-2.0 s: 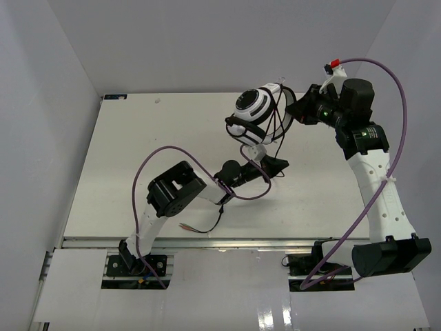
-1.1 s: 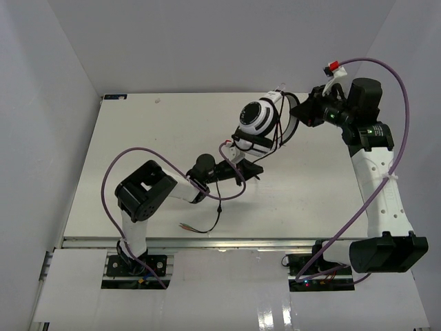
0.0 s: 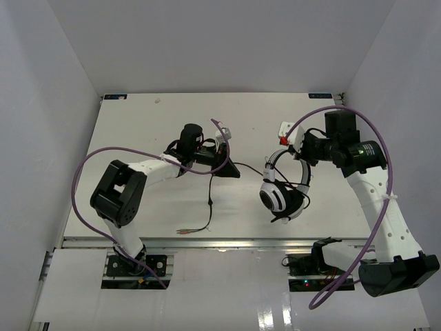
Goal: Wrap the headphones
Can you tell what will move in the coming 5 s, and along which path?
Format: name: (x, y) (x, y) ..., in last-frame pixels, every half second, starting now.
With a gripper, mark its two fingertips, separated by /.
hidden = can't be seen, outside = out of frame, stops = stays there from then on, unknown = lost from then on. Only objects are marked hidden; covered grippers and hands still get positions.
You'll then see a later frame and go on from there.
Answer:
black and white wired headphones: (285, 186) (277, 168) (263, 146) (259, 131) (266, 125) (268, 126) (269, 129) (273, 160) (269, 185) (260, 153) (254, 134)
robot's left gripper: (240, 174)/(240, 175) (241, 190)/(244, 203) (253, 176)/(261, 197) (266, 171)/(275, 191) (266, 180)/(266, 180) (246, 173)/(246, 173) (240, 180)/(240, 180) (239, 159)/(239, 159) (241, 167)/(241, 167) (247, 159)/(247, 159) (272, 150)/(274, 150)
robot's right gripper: (291, 152)/(291, 151) (288, 133)/(288, 133) (281, 126)/(281, 126) (280, 117)/(280, 117) (286, 113)/(286, 113) (293, 112)/(293, 112) (291, 113)/(291, 112) (294, 133)/(294, 133) (283, 151)/(283, 150) (280, 125)/(281, 125) (279, 120)/(280, 120)

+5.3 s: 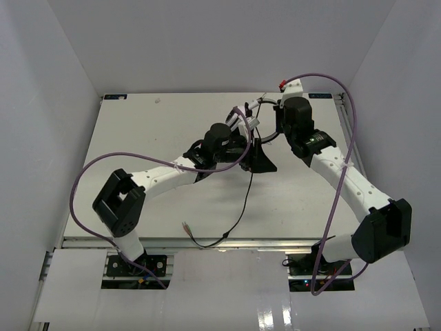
black and white wired headphones: (251, 122) (254, 116) (258, 116) (267, 137) (270, 164) (269, 177) (265, 171) (261, 164) (256, 144) (255, 127) (257, 122)
robot's left gripper: (270, 165)/(277, 169) (262, 191)/(272, 207) (252, 198)/(254, 201) (247, 193)/(247, 193) (234, 168)/(234, 168) (233, 169)/(234, 170) (234, 168)/(237, 171) (216, 178)/(223, 187) (214, 187)/(220, 201) (226, 186)/(230, 204) (251, 203)/(251, 224)
robot's right gripper: (282, 116)/(282, 115) (285, 108)/(285, 108) (285, 104)/(285, 104) (282, 111)/(282, 110) (279, 136)/(280, 136) (285, 148)/(285, 147) (281, 138)/(282, 138) (283, 139)/(284, 139) (280, 121)/(280, 121) (280, 108)/(280, 108) (283, 106)/(283, 106)

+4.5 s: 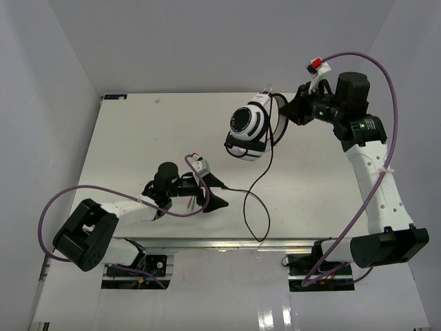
black and white wired headphones: (255, 128) (257, 122) (258, 120) (259, 119) (260, 120) (261, 119) (271, 140) (266, 178) (259, 162) (252, 149) (250, 128)
robot's left gripper: (224, 185)/(229, 203) (249, 202)/(249, 223) (260, 206)/(268, 223) (262, 209)/(273, 224) (259, 201)/(270, 218) (283, 219)/(284, 220) (252, 191)/(252, 191) (239, 156)/(239, 156) (240, 167)/(240, 167) (253, 155)/(254, 154) (266, 175)/(271, 180)
robot's right gripper: (279, 109)/(280, 109) (283, 106)/(283, 106) (283, 106)/(283, 106) (285, 108)/(285, 108) (285, 109)/(285, 109) (287, 109)/(287, 109) (290, 116)/(290, 115) (277, 148)/(278, 147) (284, 134)/(284, 134) (283, 124)/(283, 124) (279, 116)/(280, 116)

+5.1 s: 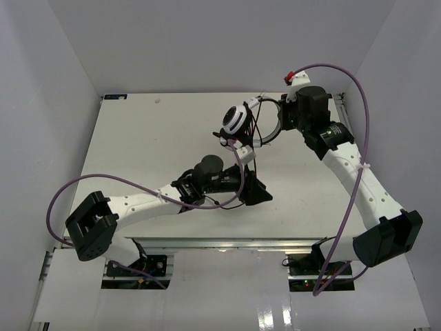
black and white wired headphones: (249, 123) (251, 119) (254, 119) (261, 141) (256, 176) (247, 158) (243, 146) (241, 147) (241, 147) (250, 138) (249, 137)
robot's left gripper: (266, 186)/(272, 196) (241, 191)/(251, 206) (234, 194)/(235, 195) (223, 183)/(223, 183) (224, 148)/(224, 148) (235, 161)/(235, 161) (251, 152)/(254, 151) (248, 154)/(258, 153) (246, 157)/(261, 158) (240, 173)/(257, 174) (209, 164)/(227, 175)
robot's right gripper: (278, 115)/(279, 114) (279, 111)/(280, 111) (282, 111)/(283, 111) (279, 119)/(279, 119) (275, 154)/(275, 153) (275, 129)/(275, 129) (267, 130)/(267, 129) (267, 144)/(268, 144) (267, 143)/(267, 143) (277, 138)/(277, 138) (272, 138)/(290, 139)

